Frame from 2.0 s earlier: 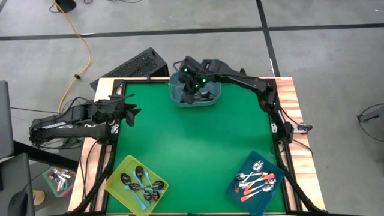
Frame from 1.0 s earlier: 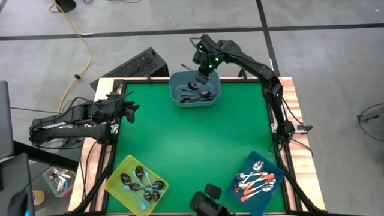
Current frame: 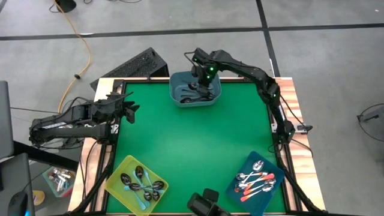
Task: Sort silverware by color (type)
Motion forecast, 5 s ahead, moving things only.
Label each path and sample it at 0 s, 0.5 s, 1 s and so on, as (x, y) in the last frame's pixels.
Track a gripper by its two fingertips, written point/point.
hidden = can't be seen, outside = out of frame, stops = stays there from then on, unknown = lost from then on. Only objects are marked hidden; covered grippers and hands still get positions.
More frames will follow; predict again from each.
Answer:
robot's right gripper: (199, 88)/(199, 88) (200, 89)/(200, 89) (199, 89)/(199, 89) (199, 89)/(199, 88) (201, 94)/(201, 94) (197, 92)/(197, 92) (196, 91)/(196, 91) (196, 90)/(196, 90) (197, 92)/(197, 92) (197, 92)/(198, 90) (193, 83)/(196, 80)

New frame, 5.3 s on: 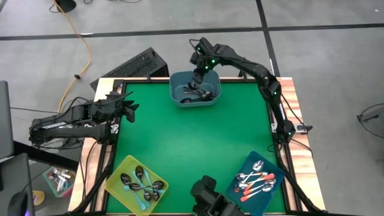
robot's left gripper: (134, 102)/(139, 105) (134, 102)/(139, 105) (139, 102)/(143, 105) (141, 100)/(144, 104) (136, 95)/(139, 99) (130, 94)/(132, 97) (142, 100)/(142, 104) (145, 106)/(146, 109) (146, 112)/(147, 115) (146, 116)/(147, 120) (147, 121)/(147, 126)
robot's right gripper: (192, 77)/(194, 73) (194, 72)/(195, 68) (205, 69)/(205, 64) (231, 81)/(229, 75) (239, 91)/(237, 86) (257, 93)/(256, 89) (248, 107)/(247, 102) (242, 110)/(242, 106) (240, 112)/(240, 108) stops

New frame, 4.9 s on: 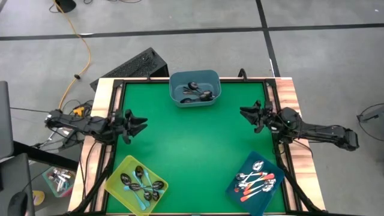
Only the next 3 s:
robot's left gripper: (148, 120)/(148, 125) (149, 133)/(147, 139) (149, 122)/(149, 128) stops
robot's right gripper: (240, 112)/(240, 108) (237, 116)/(237, 112) (236, 121)/(237, 117) stops

